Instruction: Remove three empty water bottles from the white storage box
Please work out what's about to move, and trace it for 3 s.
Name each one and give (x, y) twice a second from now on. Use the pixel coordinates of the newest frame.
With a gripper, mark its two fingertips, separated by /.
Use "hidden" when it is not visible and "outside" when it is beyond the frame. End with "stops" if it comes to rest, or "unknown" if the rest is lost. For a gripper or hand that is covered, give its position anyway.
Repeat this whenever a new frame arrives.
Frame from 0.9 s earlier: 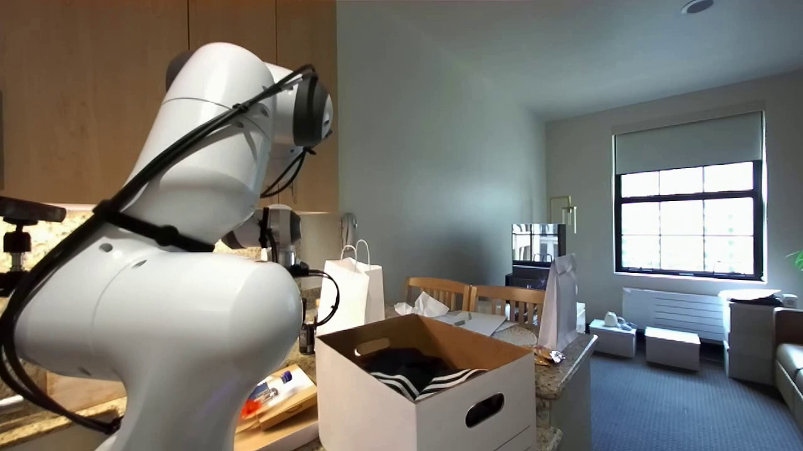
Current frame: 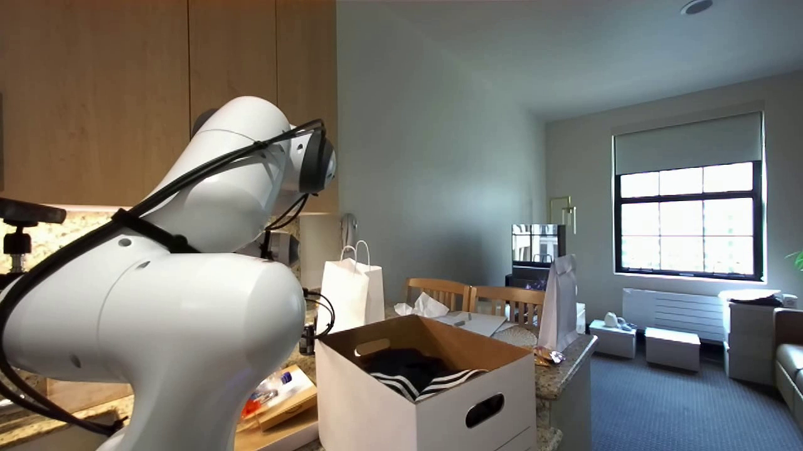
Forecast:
gripper: (287, 358)/(251, 360) (289, 358)/(254, 361) (290, 357)/(255, 360) (290, 336)/(257, 340) (296, 302)/(263, 308) (317, 278)/(286, 277) (351, 281)/(323, 276)

